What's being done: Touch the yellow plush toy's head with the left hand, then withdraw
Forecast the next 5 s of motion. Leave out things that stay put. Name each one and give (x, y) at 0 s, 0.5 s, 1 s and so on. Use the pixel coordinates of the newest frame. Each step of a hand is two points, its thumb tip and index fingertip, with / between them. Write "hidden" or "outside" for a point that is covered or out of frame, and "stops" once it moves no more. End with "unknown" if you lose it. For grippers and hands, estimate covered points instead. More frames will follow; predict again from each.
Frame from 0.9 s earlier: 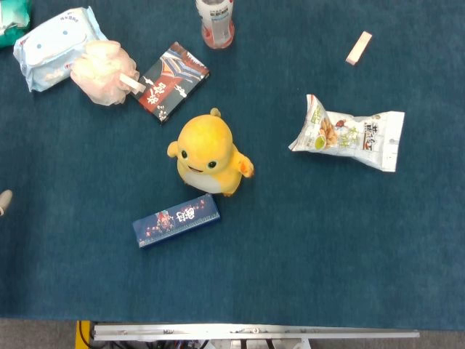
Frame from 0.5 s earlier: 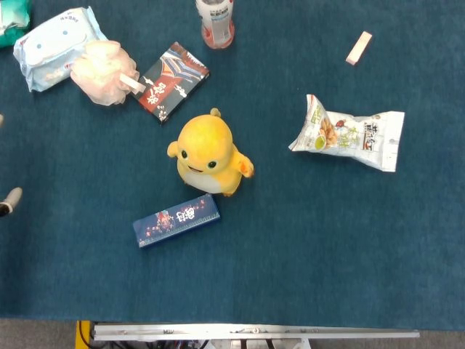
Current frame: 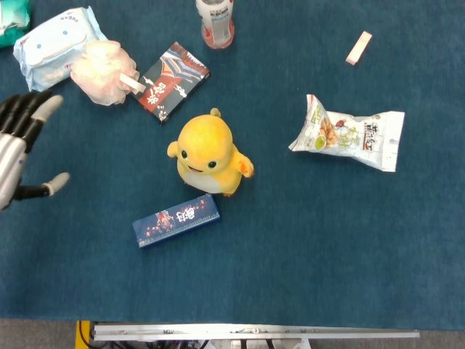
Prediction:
five-fingered robot hand: (68, 174)/(61, 98) (152, 162)/(151, 79) (201, 176)/(214, 98) (226, 180)/(243, 108) (229, 175)/(243, 103) (234, 177)/(249, 105) (233, 174)/(247, 102) (235, 174)/(249, 100) (240, 180)/(255, 108) (232, 174)/(246, 98) (154, 154)/(149, 71)

